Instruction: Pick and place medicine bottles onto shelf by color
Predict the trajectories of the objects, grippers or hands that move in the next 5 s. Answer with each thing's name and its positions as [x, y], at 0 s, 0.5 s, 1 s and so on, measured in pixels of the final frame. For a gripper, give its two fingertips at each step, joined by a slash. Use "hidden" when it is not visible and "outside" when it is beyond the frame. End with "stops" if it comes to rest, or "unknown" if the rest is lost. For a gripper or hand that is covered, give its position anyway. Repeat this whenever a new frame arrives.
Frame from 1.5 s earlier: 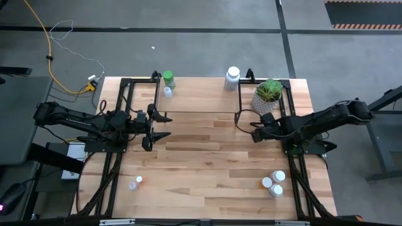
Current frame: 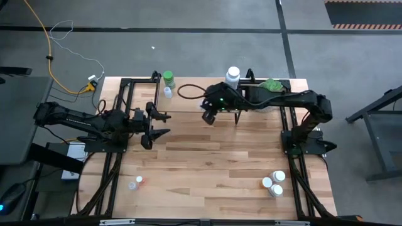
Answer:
small white bottle: [201, 106] [193, 109] [186, 111] [181, 115] [181, 117] [178, 116] [173, 113] [169, 108] [165, 103] stops
robot's left gripper: [171, 117]/[170, 129] [166, 108]/[165, 119] [168, 106]/[172, 116] [176, 112]/[178, 123] [179, 112]/[181, 123] [179, 115]/[180, 119] [169, 109]/[171, 113] [161, 102]/[164, 104] [165, 102]/[169, 104] stops
robot's right gripper: [201, 105]/[203, 101] [182, 102]/[184, 98] [184, 107]/[185, 103] [181, 118]/[181, 113] [181, 121]/[181, 116] [182, 121]/[183, 112] [203, 121]/[203, 111] [221, 119]/[223, 110] stops

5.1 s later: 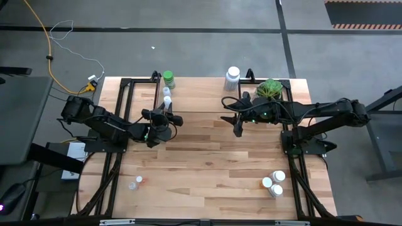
robot's left gripper: [166, 102]/[171, 102] [165, 101]/[173, 103] [162, 99]/[174, 103] [166, 95]/[175, 105] [166, 118]/[165, 132] [164, 117]/[163, 131] stops
robot's right gripper: [221, 117]/[223, 108] [221, 117]/[223, 108] [221, 117]/[223, 108] [222, 120]/[225, 111] [233, 136]/[235, 126] [235, 136]/[237, 128] [255, 168]/[257, 159] [263, 182]/[267, 174] [264, 185]/[268, 177] [264, 188]/[270, 176] [264, 189]/[269, 177]

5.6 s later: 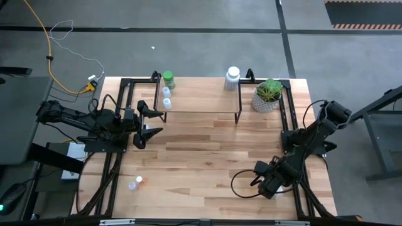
orange pill bottle: hidden hidden hidden hidden [224, 99] hidden hidden hidden hidden [234, 95] [234, 95]
robot's right gripper: [264, 186]/[269, 175] [266, 186]/[270, 177] [265, 185]/[268, 177] [235, 165]/[236, 156] [228, 106]/[233, 99] [231, 97]/[238, 92] [231, 99]/[237, 94] [231, 98]/[238, 92] [229, 97]/[238, 88] [240, 109]/[247, 98] [236, 131]/[236, 118]

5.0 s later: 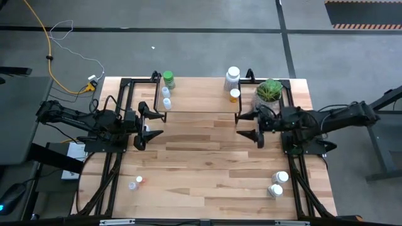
white bottle with blue label: [147, 131] [147, 131] [147, 131] [147, 130] [148, 130] [151, 131] [163, 126] [178, 116] hidden hidden [174, 94]
robot's left gripper: [164, 117]/[164, 131] [160, 112]/[165, 123] [140, 120]/[149, 129] [140, 123]/[148, 131] [141, 126]/[148, 134] [143, 129]/[147, 134] [156, 125]/[159, 130] [178, 98]/[181, 104] [174, 86]/[177, 91] [170, 90]/[174, 95] [170, 86]/[175, 95]

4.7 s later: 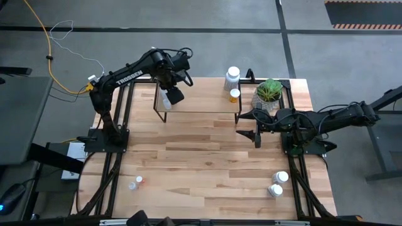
white medicine bottle: [280, 178] [280, 178] [280, 178] [280, 178] [280, 178] [280, 178] hidden hidden hidden [244, 146] [221, 117]
robot's left gripper: [170, 90]/[173, 96] [170, 83]/[176, 93] [180, 73]/[186, 85] [168, 108]/[169, 122] [166, 111]/[166, 126] stops
robot's right gripper: [236, 131]/[237, 117] [236, 131]/[237, 117] [236, 131]/[237, 117] [236, 131]/[237, 118] [238, 131]/[242, 121] [273, 163]/[284, 156] [277, 175]/[290, 170] [277, 179]/[290, 173] [280, 178]/[287, 174] [244, 152]/[249, 145] [227, 107]/[232, 101]

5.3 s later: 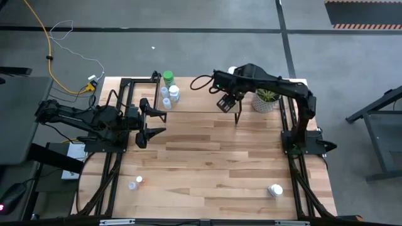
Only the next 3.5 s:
robot's left gripper: [167, 114]/[166, 128] [167, 114]/[166, 128] [168, 120]/[167, 134] [162, 137]/[162, 149] [140, 163]/[142, 175] [139, 171]/[140, 184] [140, 174]/[141, 182] [142, 176]/[142, 181]
robot's right gripper: [229, 102]/[234, 96] [227, 102]/[235, 93] [230, 112]/[236, 101] [235, 144]/[240, 133] [230, 145]/[235, 134] stops

